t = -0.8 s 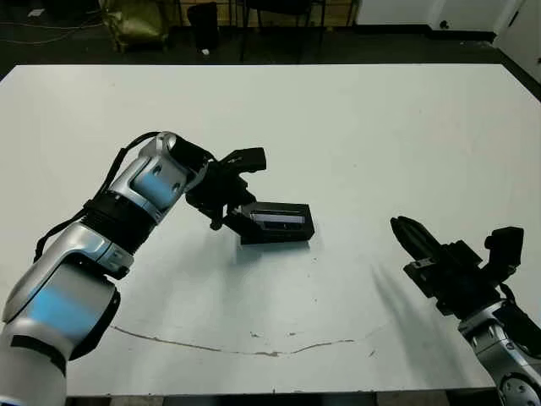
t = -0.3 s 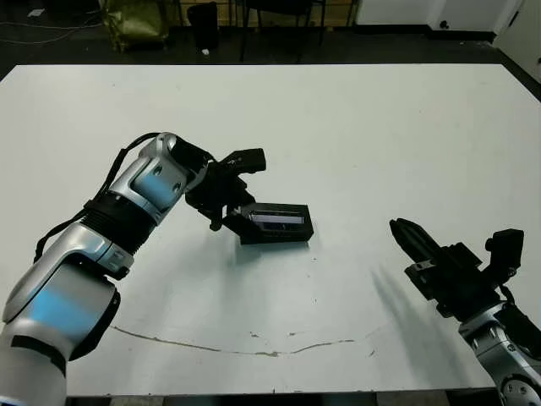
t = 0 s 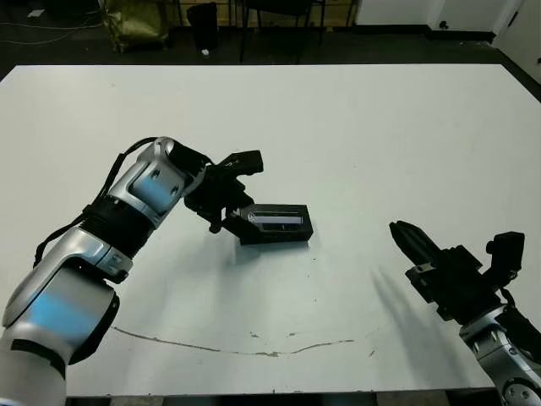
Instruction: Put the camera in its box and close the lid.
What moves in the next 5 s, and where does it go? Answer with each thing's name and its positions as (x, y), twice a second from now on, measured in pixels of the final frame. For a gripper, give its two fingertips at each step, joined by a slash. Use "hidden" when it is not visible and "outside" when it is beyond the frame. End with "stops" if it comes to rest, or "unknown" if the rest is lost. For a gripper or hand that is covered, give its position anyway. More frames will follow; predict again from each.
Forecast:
left gripper: (260, 235)/(262, 214) (259, 235)/(261, 215) (258, 235)/(259, 214) (258, 234)/(259, 213) (261, 237)/(263, 215) (259, 246)/(261, 216) (258, 249)/(260, 214) (256, 250)/(257, 207) (253, 251)/(254, 200) (239, 252)/(238, 195) (193, 261)/(185, 207)

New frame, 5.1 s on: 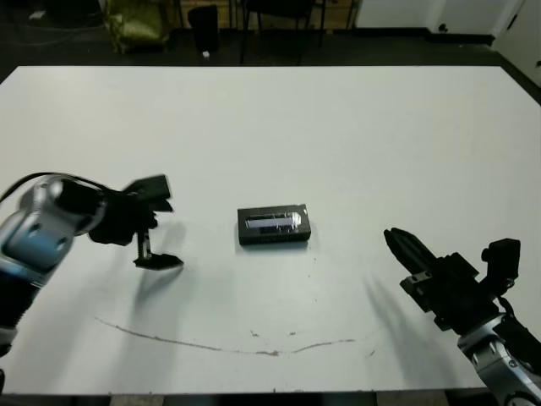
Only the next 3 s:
left gripper: (183, 263)/(173, 210) (239, 173)/(219, 155) (262, 197)/(253, 192) (269, 210)/(263, 208) (272, 220)/(266, 218) (259, 221)/(253, 218) (186, 173)/(178, 172)
right gripper: (385, 231)/(392, 228) (383, 228)/(391, 226) (383, 228)/(391, 226) (382, 229)/(390, 227) (381, 230)/(388, 227) (385, 228)/(393, 225) (396, 213)/(404, 211)

